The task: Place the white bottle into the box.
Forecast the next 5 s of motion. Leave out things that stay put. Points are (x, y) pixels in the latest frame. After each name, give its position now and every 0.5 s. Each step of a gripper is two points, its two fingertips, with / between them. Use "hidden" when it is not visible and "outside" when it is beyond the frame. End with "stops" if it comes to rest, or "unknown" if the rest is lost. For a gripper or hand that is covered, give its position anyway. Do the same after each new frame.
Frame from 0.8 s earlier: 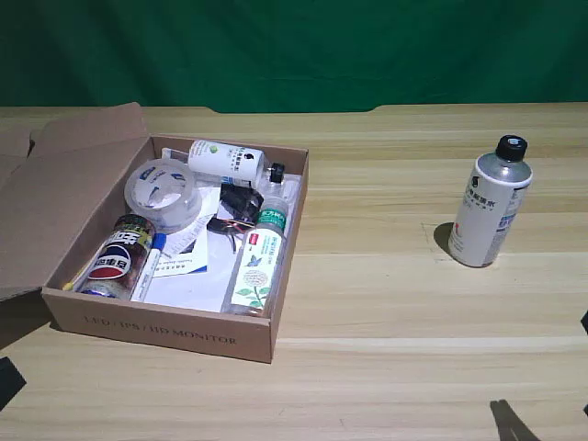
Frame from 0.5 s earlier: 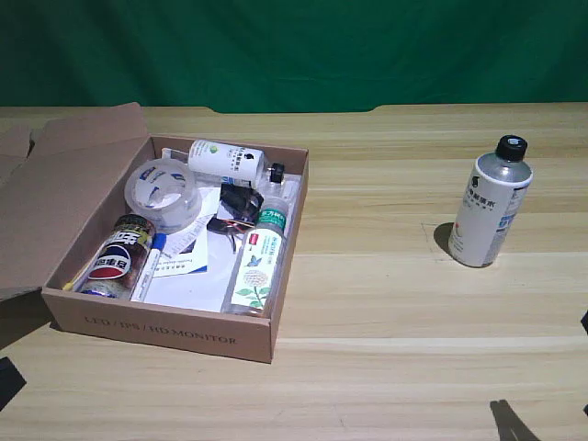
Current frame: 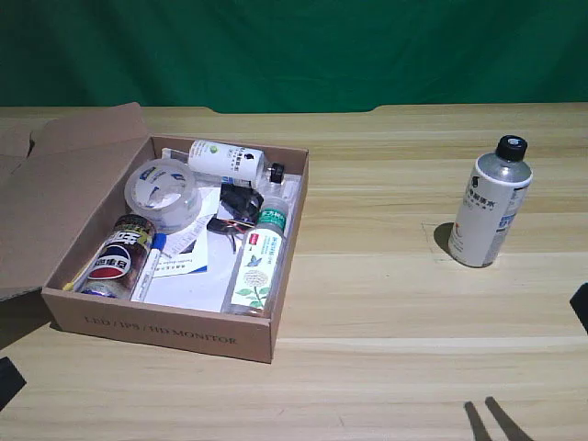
large white bottle with black cap: (488, 204) (488, 204) (488, 204) (488, 204) (488, 204) (488, 204) (488, 204) (488, 203) (493, 195) (487, 181) (393, 154)
gripper: outside (570, 201)/outside (495, 174)/(552, 163) (485, 190)/(540, 191) (485, 181)/(544, 182) (488, 195)/(543, 199) (469, 198)/(521, 201) (466, 203)/(516, 206) (462, 204)/(509, 205) (479, 209)/(519, 208) (385, 159)/(423, 152)

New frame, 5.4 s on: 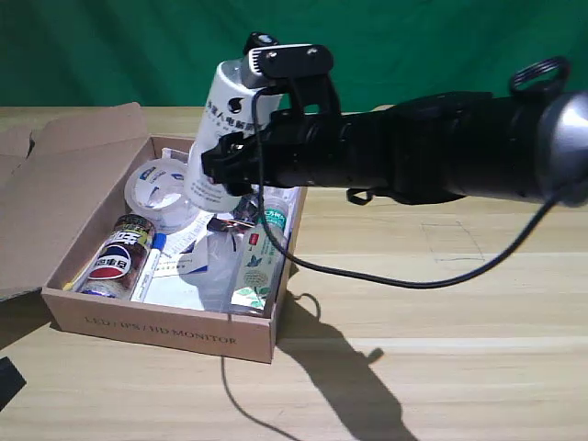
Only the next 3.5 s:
large white bottle with black cap: (231, 125) (197, 193) (173, 235) (165, 246) stops
gripper: (215, 158)/(254, 147) (173, 238)/(207, 228) (160, 238)/(207, 226) (222, 70)/(224, 69) outside outside outside outside

